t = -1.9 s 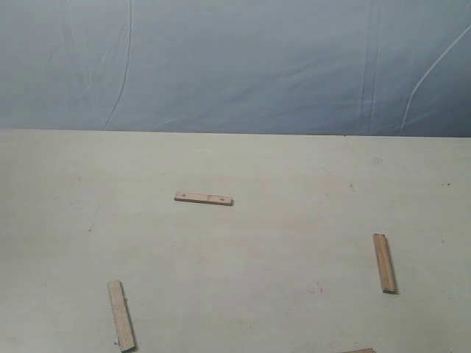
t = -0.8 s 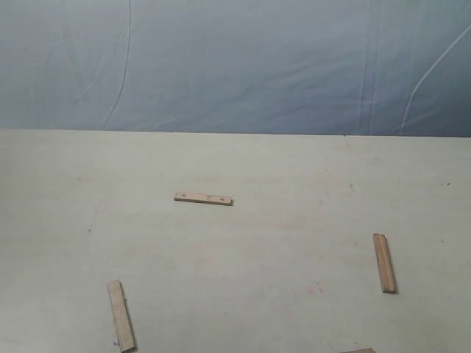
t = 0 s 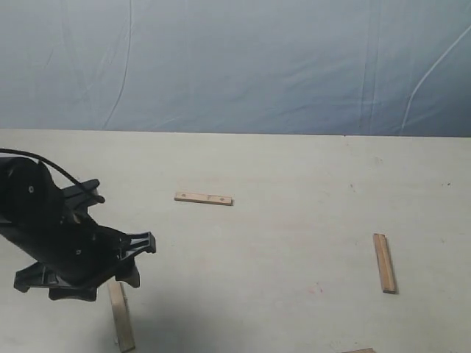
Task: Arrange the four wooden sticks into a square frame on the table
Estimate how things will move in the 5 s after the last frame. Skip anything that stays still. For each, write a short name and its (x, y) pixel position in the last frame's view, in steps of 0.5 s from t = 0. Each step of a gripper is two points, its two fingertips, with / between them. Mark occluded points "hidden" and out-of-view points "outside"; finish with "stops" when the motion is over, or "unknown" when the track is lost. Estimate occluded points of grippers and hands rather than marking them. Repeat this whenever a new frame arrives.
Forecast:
pale wooden stick: (121, 316) (121, 316) (121, 316) (132, 279) (150, 216) (171, 217) (177, 215) (176, 207) (174, 212) (173, 218) (173, 218)
robot's left gripper: (100, 296)/(142, 283) (111, 315)/(153, 305) (110, 316)/(145, 309) (118, 300)/(134, 298) (150, 206)/(164, 208) (172, 212)/(185, 214) (175, 214)/(188, 214) (176, 201)/(188, 203) (171, 211)/(185, 212) (159, 191)/(162, 191) (68, 153)/(68, 153)

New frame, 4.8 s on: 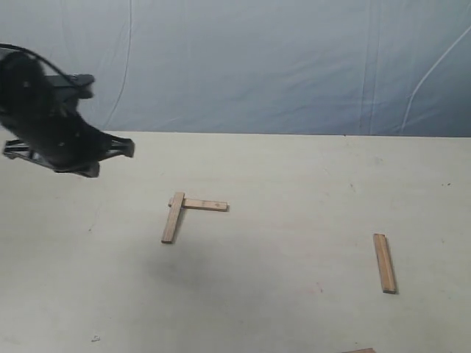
pale wooden stick: (173, 218) (173, 218) (173, 218) (173, 218) (173, 218) (173, 218) (173, 218) (173, 218) (173, 216) (173, 210) (224, 215)
wooden stick with two dots: (198, 204) (198, 204) (198, 204) (198, 204) (198, 204) (198, 204) (198, 204) (198, 204) (198, 204) (199, 201) (241, 195)
brown wooden stick: (385, 263) (385, 263) (385, 263) (385, 263) (385, 263) (385, 263) (348, 251) (266, 229) (225, 223) (218, 219) (274, 208)
robot's left gripper: (102, 173)/(102, 173) (25, 173)/(25, 173) outside outside outside outside outside outside stops
robot's right gripper: outside outside outside outside (416, 223)/(425, 224) (363, 251)/(394, 253) (351, 253)/(365, 253) (247, 218)/(261, 219) (213, 215)/(227, 216) (212, 209)/(224, 210) (263, 202)/(277, 199)

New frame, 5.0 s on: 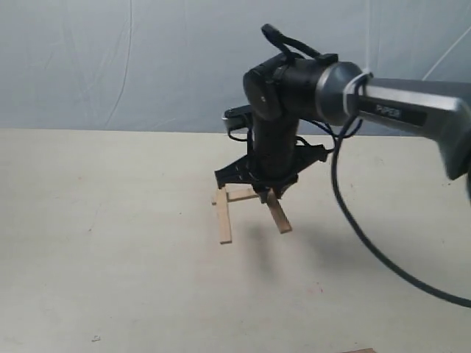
pale wooden stick: (224, 215) (268, 281) (285, 305) (258, 268) (235, 244) (218, 240) (204, 238) stops
wooden stick with two dots: (241, 195) (286, 255) (303, 278) (278, 246) (257, 226) (242, 224) (230, 223) stops
brown wooden stick: (274, 208) (325, 277) (344, 304) (314, 271) (288, 250) (269, 245) (253, 241) stops
reddish wooden stick: (357, 352) (357, 352) (340, 336) (299, 297) (267, 272) (247, 267) (231, 263) stops
robot's right gripper: (263, 202)/(277, 199) (327, 277)/(342, 274) (336, 312)/(352, 308) (309, 275)/(324, 274) (254, 234)/(268, 234) (245, 231)/(259, 231) (240, 231)/(263, 231) (356, 233)/(356, 233) outside outside outside

